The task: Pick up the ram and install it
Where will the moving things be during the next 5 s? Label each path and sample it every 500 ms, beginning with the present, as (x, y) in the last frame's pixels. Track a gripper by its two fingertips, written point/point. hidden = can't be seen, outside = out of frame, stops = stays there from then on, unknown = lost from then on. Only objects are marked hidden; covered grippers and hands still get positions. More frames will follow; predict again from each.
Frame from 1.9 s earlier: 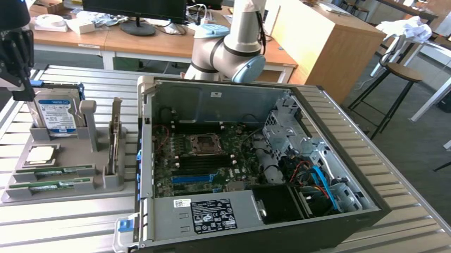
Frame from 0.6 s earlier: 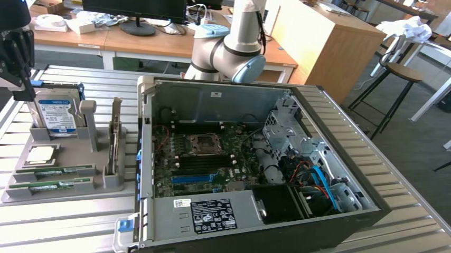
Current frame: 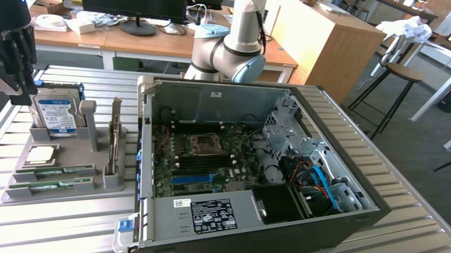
gripper: (29, 95)/(24, 103) (29, 94)/(24, 104) (30, 97)/(25, 107) (32, 100)/(26, 110) (33, 103)/(27, 113) (34, 106)/(29, 116) (35, 108)/(29, 118) (35, 110)/(30, 120) (36, 112)/(31, 122) (37, 115)/(32, 125) (38, 118)/(34, 128)

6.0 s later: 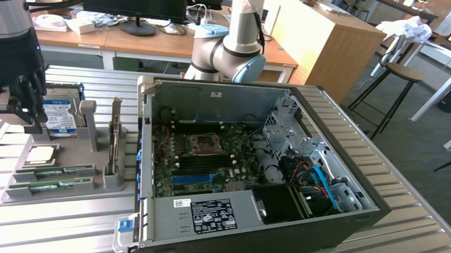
gripper: (40, 122)/(35, 132) (41, 124)/(36, 134) (41, 125)/(37, 135) (42, 127)/(37, 137) (43, 129)/(38, 139) (43, 130)/(39, 140) (44, 132)/(40, 142) (45, 134)/(40, 144) (45, 135)/(41, 146) stops

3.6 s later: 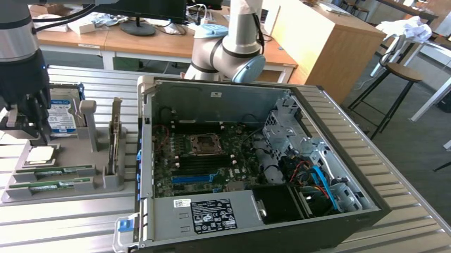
gripper: (45, 134)/(40, 144) (45, 136)/(41, 146) (46, 137)/(42, 148) (47, 139)/(42, 149) (47, 139)/(42, 149) (46, 140)/(42, 150) (45, 141)/(41, 152) (45, 143)/(40, 153) (44, 144)/(40, 155) (44, 146)/(39, 156) (43, 147)/(38, 158)

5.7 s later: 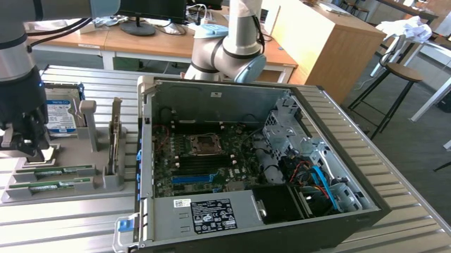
gripper: (42, 149)/(37, 160) (41, 151)/(37, 162) (41, 151)/(37, 162) (41, 151)/(37, 162) (42, 152)/(37, 164) (42, 154)/(38, 165) (43, 155)/(39, 166) (43, 156)/(39, 168) (44, 157)/(39, 168) (43, 158)/(39, 170) (42, 160)/(38, 172)

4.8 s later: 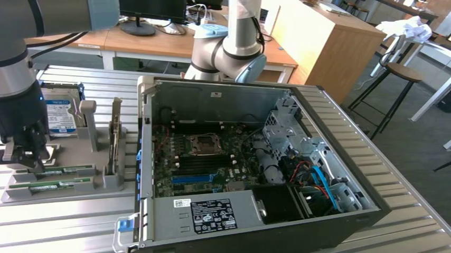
gripper: (42, 159)/(38, 171) (42, 160)/(38, 172) (42, 161)/(38, 173) (44, 164)/(39, 175) (45, 166)/(41, 178) (46, 168)/(42, 180) (46, 170)/(42, 182) (47, 172)/(43, 183) (48, 174)/(44, 185) stops

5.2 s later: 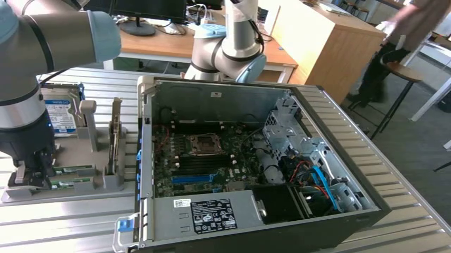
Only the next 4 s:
gripper: (49, 176)/(45, 188) (52, 176)/(48, 188) (55, 176)/(51, 187) (57, 176)/(54, 187) (59, 175)/(56, 187) stops

